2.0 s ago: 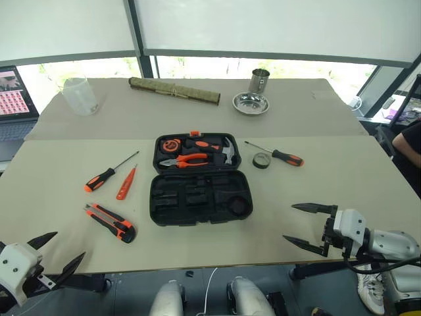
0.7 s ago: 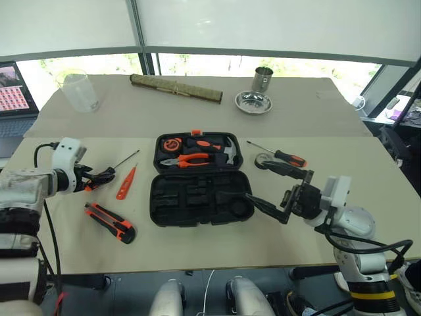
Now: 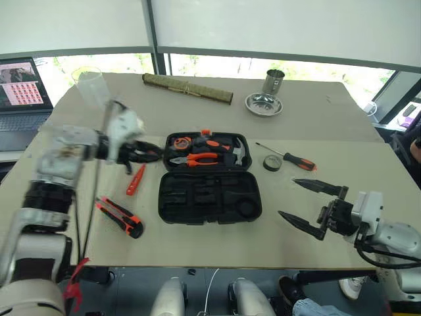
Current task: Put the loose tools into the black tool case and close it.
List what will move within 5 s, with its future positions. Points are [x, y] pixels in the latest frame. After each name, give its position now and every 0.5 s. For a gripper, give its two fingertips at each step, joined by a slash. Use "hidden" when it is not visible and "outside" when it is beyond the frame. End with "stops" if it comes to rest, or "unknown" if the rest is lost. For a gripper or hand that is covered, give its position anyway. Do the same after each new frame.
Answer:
black and orange screwdriver: [158, 150] [202, 177] [196, 177] [190, 177] stops
black and orange screwdriver: [280, 155] [280, 155] [280, 155] [280, 155] [280, 155] [280, 155] [280, 155] [280, 155] [275, 157] [251, 168] [227, 178]
left gripper: [162, 151]/[161, 157] [201, 175]/[201, 180] [196, 174]/[196, 179] [192, 171]/[191, 177] [191, 174]/[191, 178] [193, 177]/[192, 180] [151, 159]/[166, 186] [144, 170]/[156, 194] [156, 174]/[167, 200] [152, 180]/[162, 207] [147, 187]/[158, 215]
right gripper: [293, 180]/[278, 211] [294, 177]/[279, 207] [289, 176]/[273, 206] [288, 176]/[271, 206] [287, 175]/[270, 205] [285, 176]/[268, 204] [343, 190]/[320, 206] [321, 152]/[303, 168] [290, 157]/[279, 169] [263, 166]/[256, 177] [235, 175]/[233, 184]

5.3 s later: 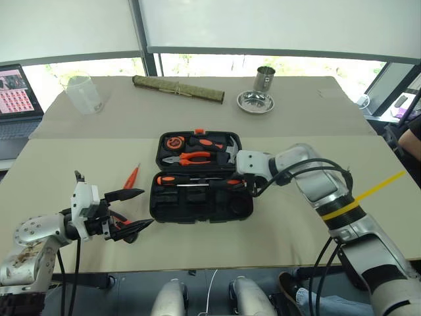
orange voltage tester pen: [128, 183] [128, 183] [128, 183] [128, 183] [128, 183] [128, 183] [129, 181] [152, 169] [176, 186] [185, 192] [182, 193]
left gripper: [145, 191]/[155, 219] [144, 191]/[154, 219] [141, 191]/[152, 219] [122, 203]/[136, 227] [38, 245]/[66, 255] [70, 202]/[97, 208] [112, 180]/[126, 183] [142, 171]/[146, 177] [164, 184]/[165, 191] [175, 189]/[175, 196] [174, 189]/[174, 197]
right gripper: [218, 180]/[218, 188] [214, 181]/[215, 187] [209, 182]/[210, 186] [211, 182]/[211, 189] [244, 174]/[239, 202] [253, 170]/[247, 203] [254, 163]/[246, 197] [253, 160]/[245, 197] [249, 169]/[243, 204] [247, 174]/[242, 208] [246, 176]/[241, 209]

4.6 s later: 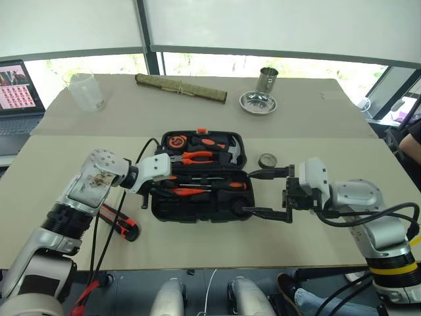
left gripper: [176, 188]/[176, 196] [173, 190]/[173, 197] [177, 189]/[177, 195] [182, 188]/[181, 193] [183, 188]/[182, 192] [103, 200]/[124, 215] [62, 234]/[95, 237] [98, 229]/[126, 226] [112, 229]/[130, 223] [114, 230]/[128, 223] [108, 230]/[122, 223]
right gripper: [247, 175]/[241, 209] [246, 176]/[241, 209] [244, 181]/[240, 213] [242, 185]/[240, 218] [241, 187]/[238, 219] [250, 185]/[246, 220] [253, 188]/[250, 224] [249, 186]/[249, 223] [248, 184]/[249, 223] [247, 185]/[249, 223] [245, 188]/[247, 226]

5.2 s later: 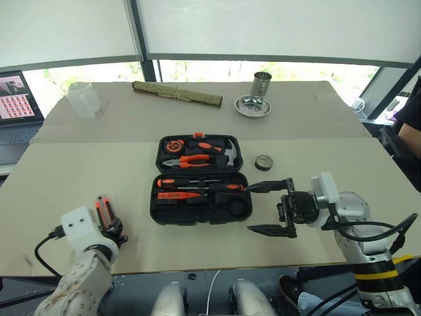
orange and black utility knife: [109, 220] [145, 185] [187, 203] [191, 208] [192, 209] stops
left gripper: [105, 230]/[119, 223] [141, 180]/[148, 196] [178, 196]/[178, 213] [188, 188]/[188, 199] [197, 174]/[196, 178] [193, 200]/[193, 204] [201, 202]/[200, 206] [193, 202]/[194, 209] [145, 186]/[155, 210] [156, 182]/[166, 208] [169, 175]/[179, 201]
right gripper: [245, 189]/[247, 227] [252, 185]/[253, 223] [254, 188]/[251, 226] [256, 189]/[253, 226] [258, 188]/[255, 225] [256, 187]/[252, 223] [255, 187]/[250, 222] [265, 186]/[258, 218] [316, 199]/[299, 220] [297, 182]/[287, 197] [273, 164]/[270, 173]

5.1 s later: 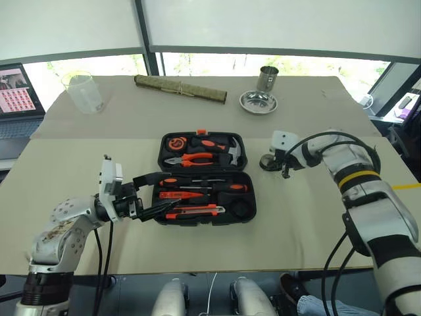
black tool case: [201, 179] [201, 179] [201, 179] [201, 179] [201, 179] [205, 190] [211, 203] [212, 206] [212, 206] [210, 193] [206, 179]
black and orange screwdriver: [188, 179] [188, 179] [188, 179] [188, 179] [188, 179] [192, 190] [196, 203] [197, 206] [197, 206] [195, 197] [193, 185]
black and orange screwdriver: [213, 186] [213, 186] [213, 186] [213, 186] [213, 186] [218, 198] [224, 213] [226, 217] [226, 217] [223, 206] [219, 193]
orange voltage tester pen: [182, 194] [182, 194] [182, 194] [182, 194] [182, 194] [185, 205] [188, 220] [189, 223] [189, 223] [187, 214] [185, 202]
orange and black utility knife: [193, 211] [193, 211] [193, 211] [193, 211] [193, 211] [195, 224] [198, 240] [199, 244] [199, 244] [197, 233] [194, 219]
roll of black tape: [268, 162] [256, 182] [243, 204] [243, 206] [243, 207] [247, 221] [252, 239] [253, 242] [253, 242] [250, 231] [245, 215]
left gripper: [172, 174]/[182, 199] [172, 187]/[179, 216] [171, 198]/[175, 230] [148, 179]/[157, 197] [154, 170]/[156, 175] [154, 177]/[158, 181] [151, 189]/[159, 194] [158, 177]/[166, 183] [175, 175]/[175, 180] [171, 167]/[170, 172] [161, 162]/[161, 168]
right gripper: [268, 160]/[267, 168] [259, 182]/[255, 191] [247, 206]/[245, 215] [252, 182]/[254, 194] [249, 169]/[250, 174] [258, 175]/[257, 181] [271, 185]/[268, 194] [268, 172]/[264, 183] [253, 177]/[253, 181] [250, 170]/[250, 174] [252, 160]/[251, 166]

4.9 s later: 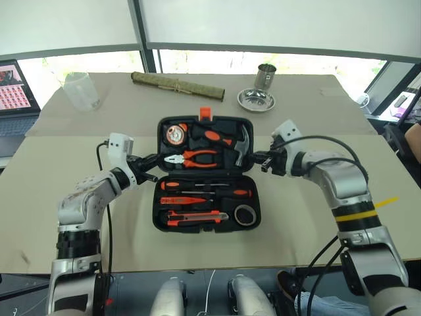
black tool case: [207, 174] [206, 199] [209, 205] [206, 205] [205, 190] stops
left gripper: [164, 155]/[164, 160] [145, 191]/[151, 199] [137, 184]/[147, 195] [160, 182]/[160, 186] [154, 198]/[154, 201] [181, 180]/[181, 182] [203, 172]/[203, 175] [206, 171]/[206, 174] [205, 172]/[205, 174] [206, 174]/[206, 177] [207, 177]/[207, 179]
right gripper: [249, 155]/[249, 159] [266, 180]/[260, 190] [280, 191]/[275, 203] [249, 236]/[249, 238] [237, 199]/[237, 201] [244, 213]/[244, 215] [236, 220]/[236, 223] [226, 218]/[226, 220] [224, 214]/[224, 216] [226, 211]/[226, 213] [229, 212]/[229, 214]

